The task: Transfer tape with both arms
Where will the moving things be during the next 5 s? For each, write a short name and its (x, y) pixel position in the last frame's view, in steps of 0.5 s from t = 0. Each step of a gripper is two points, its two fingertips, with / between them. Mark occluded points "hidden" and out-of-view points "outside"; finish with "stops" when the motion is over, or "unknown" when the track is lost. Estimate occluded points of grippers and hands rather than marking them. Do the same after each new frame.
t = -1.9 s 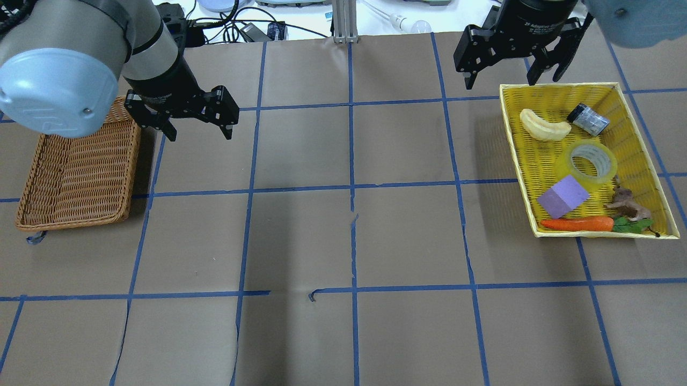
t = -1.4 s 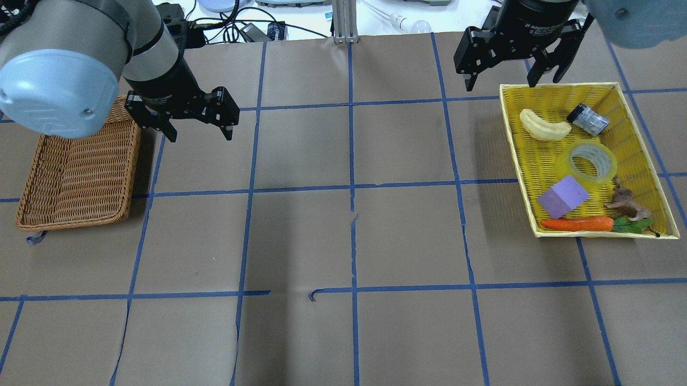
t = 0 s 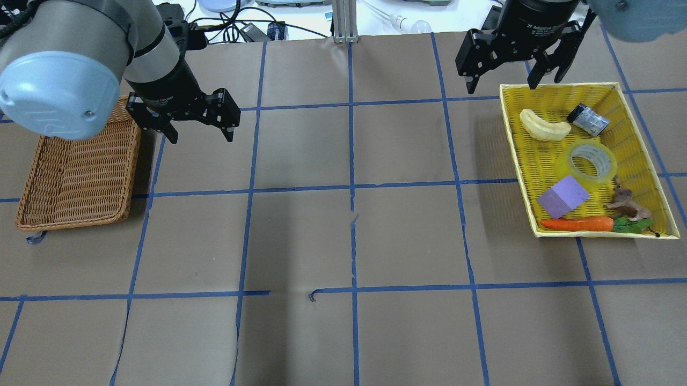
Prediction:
yellow tape roll: (589, 164) (589, 164) (589, 164) (589, 164) (589, 164) (589, 164) (591, 161) (581, 150) (518, 134) (456, 119) (400, 116)
robot's right gripper: (472, 90)/(528, 86) (478, 94)/(534, 88) (534, 102)/(583, 90) (577, 127)/(616, 116) (585, 143)/(613, 123) (593, 156)/(615, 137) (596, 157)/(603, 151) (611, 133)/(617, 129) (573, 99)/(580, 94) (483, 101)/(492, 99) (409, 111)/(417, 110)

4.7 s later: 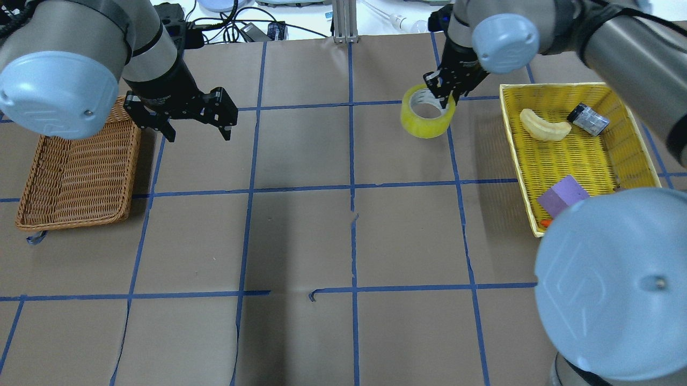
yellow tape roll: (427, 112) (388, 119) (360, 127) (355, 129) (355, 129) (355, 129) (355, 129) (355, 129) (355, 129) (355, 128) (333, 119)
robot's left gripper: (176, 138)/(226, 136) (176, 138)/(226, 136) (176, 138)/(226, 136) (177, 135)/(227, 133) (222, 109)/(267, 103) (288, 107)/(329, 106) (304, 115)/(341, 116) (310, 106)/(345, 107) (315, 116)/(348, 116) (323, 124)/(348, 123) (317, 121)/(324, 121)
robot's right gripper: (445, 105)/(453, 103) (387, 118)/(395, 117) (371, 125)/(380, 125) (364, 111)/(399, 110) (409, 94)/(457, 91) (467, 113)/(523, 109) (471, 117)/(528, 113) (470, 111)/(527, 107) (471, 111)/(528, 107) (466, 112)/(522, 109) (466, 112)/(522, 109)

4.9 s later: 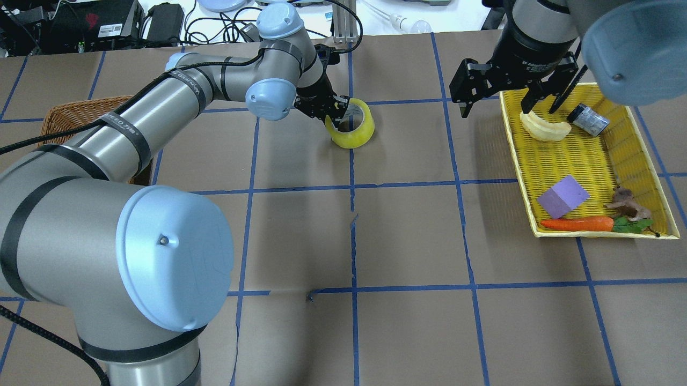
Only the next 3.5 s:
yellow tape roll: (350, 123) (284, 108) (197, 99) (108, 127) (80, 159) (86, 166) stops
robot's left gripper: (328, 123)/(335, 124) (266, 108)/(274, 108) (176, 98)/(184, 98) (88, 127)/(96, 128) (57, 157)/(65, 158) (47, 146)/(71, 149) (72, 112)/(110, 113) (158, 103)/(202, 99)

